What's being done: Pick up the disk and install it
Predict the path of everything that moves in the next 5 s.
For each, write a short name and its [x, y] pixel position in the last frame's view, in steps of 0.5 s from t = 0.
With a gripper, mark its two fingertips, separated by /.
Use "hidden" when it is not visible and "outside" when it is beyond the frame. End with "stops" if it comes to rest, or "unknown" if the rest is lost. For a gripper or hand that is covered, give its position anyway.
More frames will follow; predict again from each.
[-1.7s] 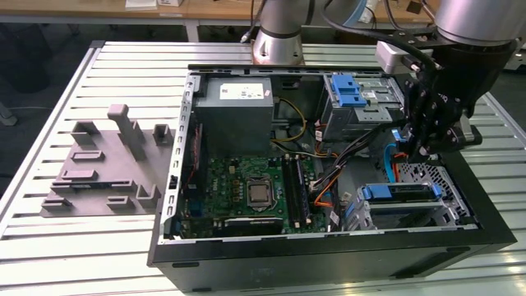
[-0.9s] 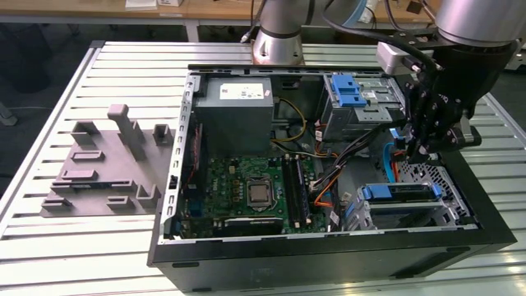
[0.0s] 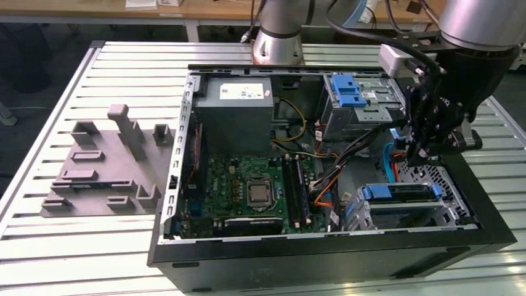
red SATA power cable: [401, 164] [403, 168] [403, 169] [403, 169] [403, 172] stops
gripper: [413, 161]/[415, 164] [416, 169]/[418, 172] [416, 169]/[418, 172] [411, 169]/[414, 173] [411, 173]/[413, 177] [412, 174]/[414, 178] [413, 175]/[415, 178] [414, 176]/[416, 180] [415, 179]/[417, 183] stops

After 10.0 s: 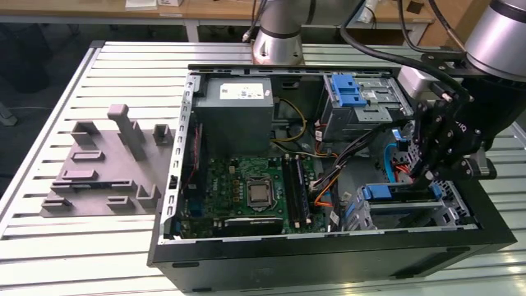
gripper: [417, 178]/[421, 186] [419, 182]/[419, 182] [419, 182]/[419, 182] [419, 182]/[419, 182] [419, 182]/[419, 182] [419, 181]/[419, 182] [418, 181]/[418, 182] [414, 181]/[414, 181] [417, 177]/[417, 178] [415, 177]/[415, 177] [412, 175]/[413, 175]

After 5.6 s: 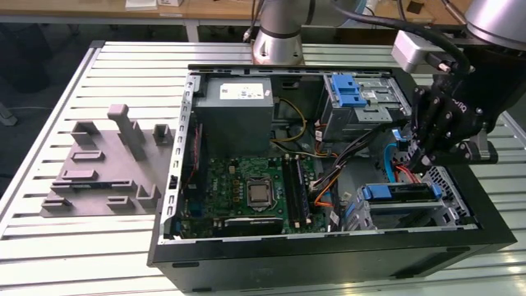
gripper: [415, 170]/[415, 171] [411, 170]/[411, 171] [410, 169]/[410, 169] [413, 164]/[413, 165] [413, 160]/[413, 160] [410, 156]/[411, 156] [407, 149]/[407, 150] [405, 145]/[406, 146] [403, 139]/[403, 140] [401, 138]/[402, 138] [400, 139]/[402, 143]

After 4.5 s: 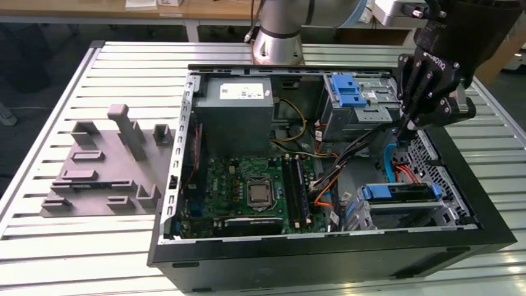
gripper: [401, 138]/[402, 138] [400, 139]/[402, 143] [399, 141]/[401, 145] [397, 142]/[401, 148] [396, 143]/[400, 151] [395, 147]/[399, 155] [395, 153]/[396, 155] [395, 155]/[395, 156] [396, 158]/[397, 160] [397, 158]/[401, 165] [397, 158]/[401, 165]

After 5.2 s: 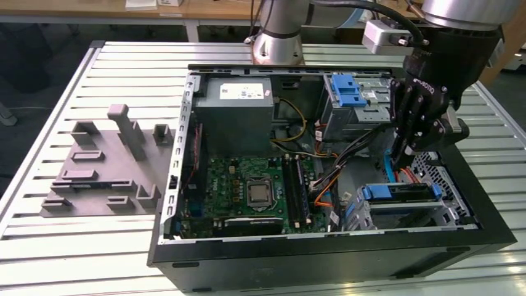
gripper: [397, 158]/[401, 165] [398, 160]/[400, 163] [394, 155]/[396, 158] [392, 152]/[394, 155] [394, 157]/[395, 160] [394, 159]/[396, 162] [393, 157]/[394, 160] [393, 160]/[395, 164] [394, 165]/[396, 168] [395, 166]/[396, 169] [398, 173]/[399, 176]

